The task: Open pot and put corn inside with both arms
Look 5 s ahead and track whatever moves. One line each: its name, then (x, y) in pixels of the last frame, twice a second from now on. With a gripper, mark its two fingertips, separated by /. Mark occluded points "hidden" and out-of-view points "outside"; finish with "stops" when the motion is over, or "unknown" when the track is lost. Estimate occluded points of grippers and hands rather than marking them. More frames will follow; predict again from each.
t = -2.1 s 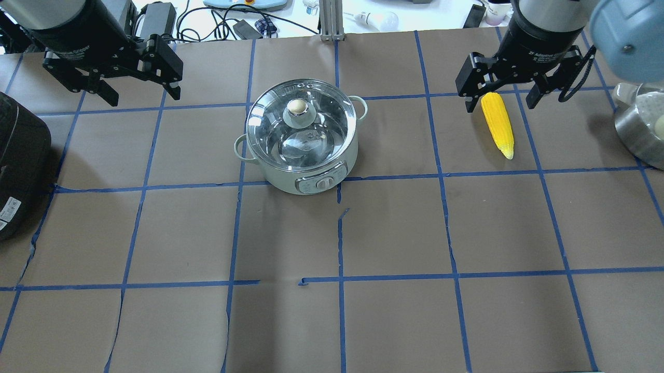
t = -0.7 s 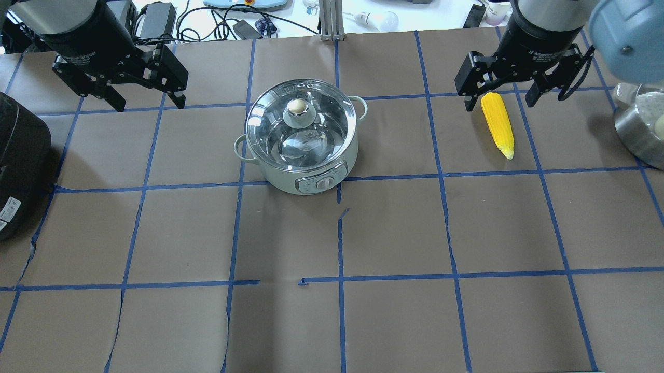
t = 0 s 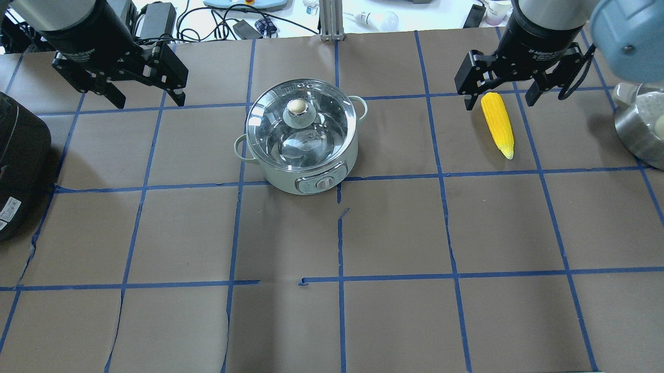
robot's left gripper: (126, 104)/(181, 101) (126, 104)/(181, 101) (126, 104)/(181, 101) (128, 105)/(181, 102) (161, 76)/(211, 69) (251, 70)/(295, 66) (273, 93)/(311, 90) (282, 103)/(320, 101) (278, 105)/(315, 104) (282, 109)/(313, 108) (286, 105)/(308, 104)
robot's right gripper: (470, 106)/(526, 102) (470, 106)/(526, 103) (470, 106)/(526, 102) (471, 105)/(527, 101) (470, 105)/(526, 101) (470, 105)/(526, 101) (471, 105)/(527, 101) (470, 106)/(526, 103) (489, 101)/(544, 100) (503, 91)/(552, 93) (489, 105)/(531, 106)

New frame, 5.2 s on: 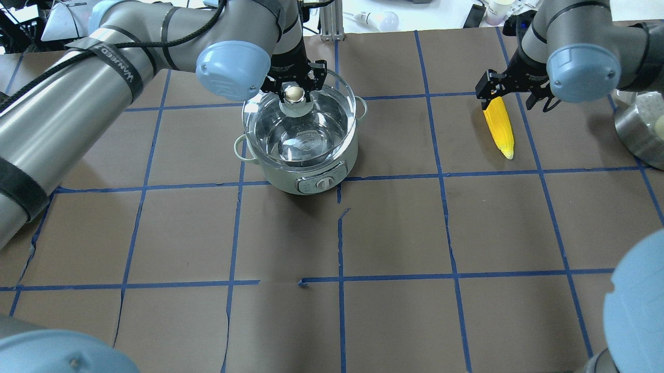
glass pot lid: (299, 114) (230, 123) (162, 133) (131, 149) (137, 165) (139, 170) stops
yellow corn cob: (498, 124) (498, 124) (498, 124) (497, 124) (498, 117) (482, 101) (403, 94) (339, 99) (311, 112) (303, 123) (306, 133)
robot's left gripper: (283, 96)/(306, 95) (212, 85)/(236, 83) (117, 105)/(138, 102) (114, 139)/(134, 137) (124, 154)/(142, 153) (124, 157)/(143, 157) (121, 133)/(151, 132) (148, 97)/(184, 95) (155, 109)/(198, 108) (154, 114)/(199, 114) (141, 119)/(192, 118)
robot's right gripper: (486, 105)/(527, 105) (484, 106)/(521, 105) (484, 115)/(516, 115) (480, 121)/(512, 122) (493, 117)/(508, 117) (479, 95)/(493, 96) (393, 76)/(409, 78) (333, 87)/(349, 89) (307, 104)/(322, 106) (299, 114)/(316, 117) (287, 107)/(327, 114)

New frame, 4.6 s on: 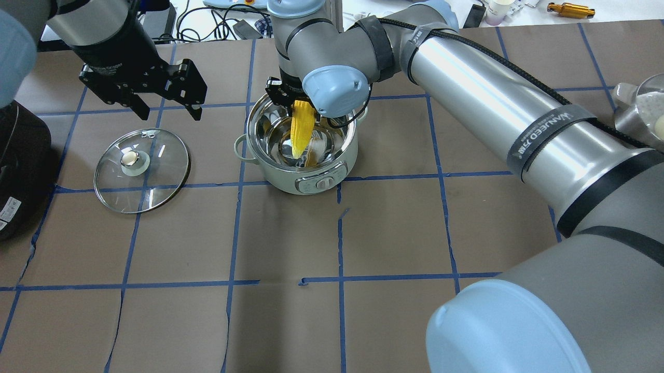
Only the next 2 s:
robot's left gripper: (151, 115)/(198, 115) (138, 119)/(191, 118) (134, 118)/(191, 117) (128, 116)/(185, 118) (126, 112)/(181, 113)
robot's right gripper: (297, 114)/(317, 117) (290, 103)/(330, 109) (360, 66)/(404, 73) (457, 64)/(510, 67) (470, 101)/(525, 101)

